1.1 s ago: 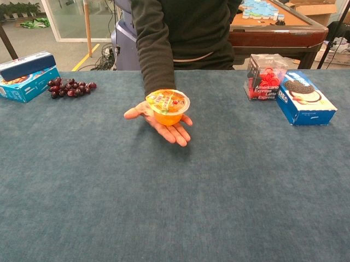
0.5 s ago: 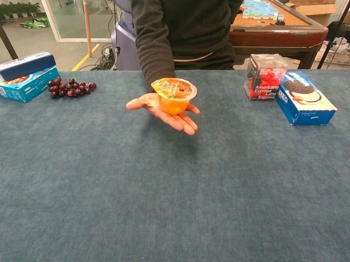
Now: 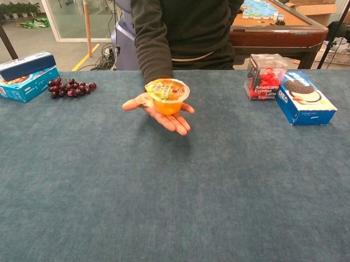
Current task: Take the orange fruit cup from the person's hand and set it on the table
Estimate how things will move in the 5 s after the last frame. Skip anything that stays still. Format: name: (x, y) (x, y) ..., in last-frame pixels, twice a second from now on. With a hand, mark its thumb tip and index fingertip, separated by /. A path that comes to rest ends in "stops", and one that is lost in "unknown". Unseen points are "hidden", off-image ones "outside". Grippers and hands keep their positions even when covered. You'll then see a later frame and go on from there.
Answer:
orange fruit cup: (168, 96) (168, 94) (168, 93) (170, 92) (167, 89) (171, 81) (234, 56) (265, 86) (258, 111) (252, 115) (249, 115)
human hand on the left: (123, 107)/(173, 130) (124, 105)/(174, 128) (122, 103)/(173, 127) (124, 102)/(175, 126) (121, 99)/(173, 123) (122, 96)/(176, 114) (125, 99)/(176, 118) (124, 104)/(171, 124) (124, 106)/(168, 127) stops
right robot hand: outside (291, 87)/(259, 32) (214, 102)/(182, 47) (180, 108)/(151, 58) (162, 104)/(141, 65) (162, 90)/(149, 65) (227, 67)/(211, 42) (259, 96)/(243, 75) (252, 120)/(238, 102) (253, 127)/(231, 90) (305, 93)/(285, 43)

